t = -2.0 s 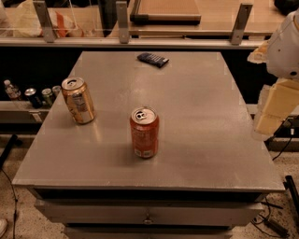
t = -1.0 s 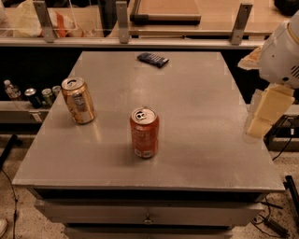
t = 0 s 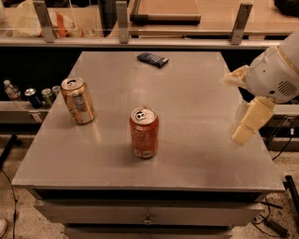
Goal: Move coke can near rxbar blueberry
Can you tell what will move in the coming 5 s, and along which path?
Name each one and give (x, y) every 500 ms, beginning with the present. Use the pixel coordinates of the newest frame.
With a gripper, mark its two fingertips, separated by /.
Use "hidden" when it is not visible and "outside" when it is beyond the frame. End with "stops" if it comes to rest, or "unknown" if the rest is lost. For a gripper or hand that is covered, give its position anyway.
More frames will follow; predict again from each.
robot gripper: (221, 81)/(232, 146) (217, 83)/(228, 148) (204, 90)/(215, 153) (193, 96)/(205, 159) (181, 101)/(192, 164) (170, 101)/(182, 165) (161, 100)/(172, 166) (153, 102)/(164, 167) (148, 105)/(157, 170) (147, 108)/(151, 171) (145, 116)/(143, 161)

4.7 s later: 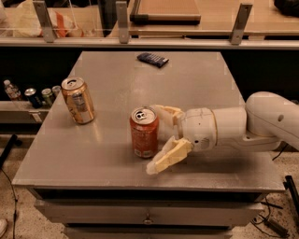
red coke can: (144, 133) (144, 133) (145, 132) (150, 128) (160, 118) (160, 114) (160, 102) (158, 84) (160, 70) (159, 70) (158, 65)
robot gripper: (147, 109)/(149, 171) (144, 119)/(140, 156) (144, 122)/(139, 148) (148, 118)/(143, 143) (158, 108)/(153, 134) (158, 105)/(153, 129) (157, 94)/(152, 116) (156, 77)/(151, 97) (158, 65)/(153, 81) (158, 65)/(152, 81) (157, 60)/(152, 75)

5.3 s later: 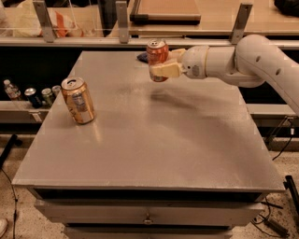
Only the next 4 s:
red coke can: (158, 60) (160, 56) (163, 52) (165, 53) (167, 54) (169, 55) stops
robot gripper: (156, 55)/(151, 70) (158, 52)/(153, 65) (161, 49)/(156, 61) (163, 50)/(158, 61) (165, 51)/(160, 62) (166, 52)/(161, 63) (166, 53)/(161, 63) (170, 50)/(160, 66) (175, 47)/(159, 73)

